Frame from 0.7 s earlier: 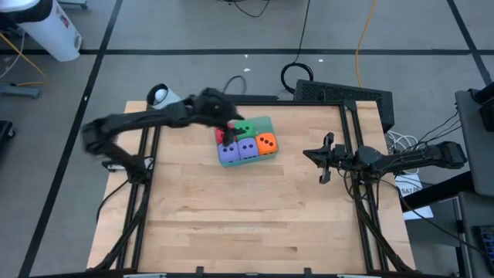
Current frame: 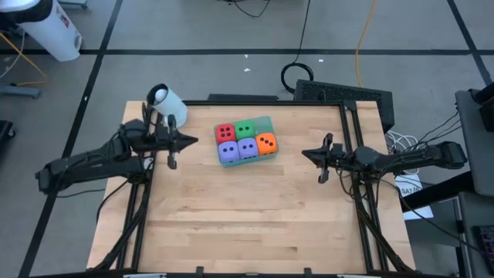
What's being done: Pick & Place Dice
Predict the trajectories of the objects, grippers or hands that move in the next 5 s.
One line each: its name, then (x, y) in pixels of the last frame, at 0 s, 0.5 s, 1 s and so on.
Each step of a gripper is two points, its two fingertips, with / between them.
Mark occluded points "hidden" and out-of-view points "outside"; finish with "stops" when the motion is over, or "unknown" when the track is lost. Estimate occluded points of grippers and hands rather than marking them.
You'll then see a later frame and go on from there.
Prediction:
robot's left gripper: (198, 139)/(198, 139) (193, 147)/(193, 147) (196, 150)/(196, 150) (195, 146)/(196, 147) stops

